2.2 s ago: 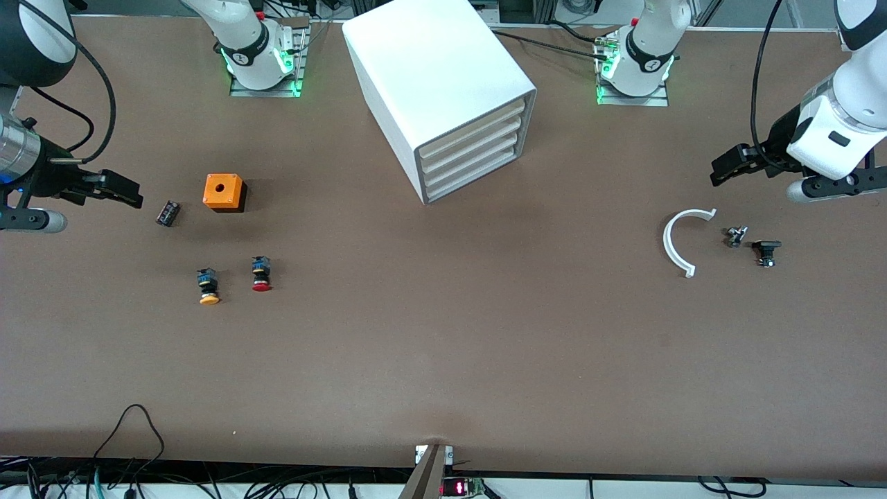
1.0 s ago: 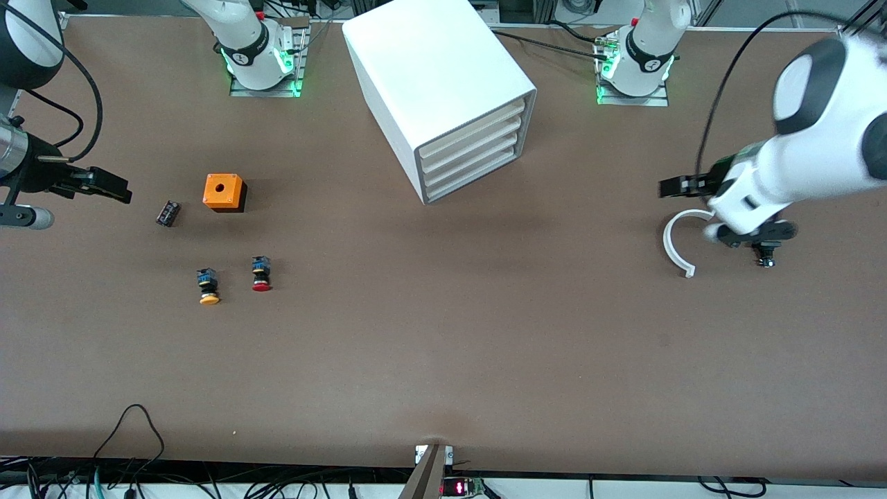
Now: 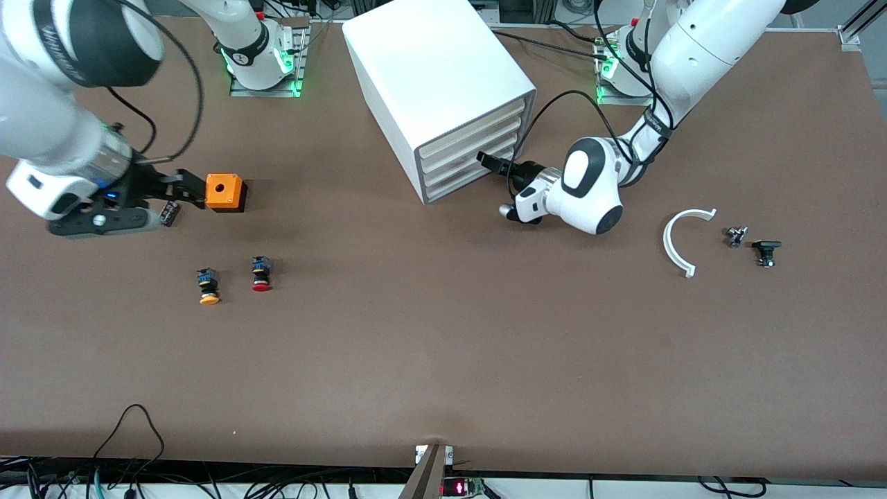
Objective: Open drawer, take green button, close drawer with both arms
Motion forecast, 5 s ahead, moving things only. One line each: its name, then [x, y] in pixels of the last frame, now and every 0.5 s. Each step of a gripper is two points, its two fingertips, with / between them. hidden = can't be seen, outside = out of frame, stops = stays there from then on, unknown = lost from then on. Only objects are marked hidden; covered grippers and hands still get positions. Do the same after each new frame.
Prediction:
white drawer: [443, 133] [444, 134] [445, 134] [473, 166] [484, 181] [493, 194] stops
green button: hidden hidden hidden [472, 172] [483, 190] [492, 205] hidden hidden hidden hidden hidden
robot's left gripper: [479, 156]/[502, 163] [477, 147]/[495, 152] [478, 149]/[488, 152] [524, 212]/[530, 213] [593, 259]/[614, 264] [715, 184]/[762, 194] [736, 169]/[789, 172] stops
robot's right gripper: [147, 209]/[199, 205] [221, 236]/[269, 225] [280, 232]/[327, 213] [324, 239]/[367, 214] [407, 237]/[423, 194] [457, 224]/[459, 184] [470, 229]/[468, 192] [476, 230]/[473, 194] [479, 228]/[475, 193] [481, 224]/[478, 201] [481, 221]/[480, 206]

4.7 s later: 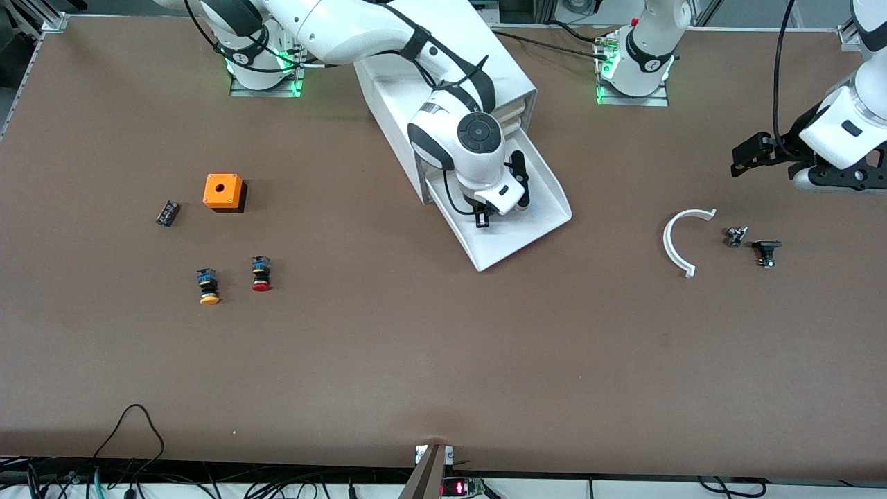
white drawer: [493, 194] [493, 194] [493, 194] [493, 194] [493, 194] [490, 191] [486, 188] [478, 180] [451, 144] [443, 133] [443, 133]
green button: hidden hidden [437, 265] hidden hidden hidden hidden [310, 292] stops
robot's left gripper: [735, 172]/[787, 175] [733, 171]/[785, 174] [732, 171]/[783, 174] [724, 175]/[775, 179] [656, 239]/[700, 244] [553, 261]/[590, 258] [530, 265]/[564, 259] [499, 246]/[532, 241] [455, 195]/[488, 188] [465, 203]/[496, 192] [560, 253]/[597, 243]
robot's right gripper: [480, 222]/[479, 205] [486, 222]/[488, 207] [406, 275]/[416, 260] [322, 291]/[338, 282] [294, 285]/[310, 279] [277, 282]/[316, 274] [228, 246]/[276, 245] [111, 205]/[163, 213] [31, 178]/[86, 186] [20, 154]/[77, 161] [33, 162]/[88, 168]

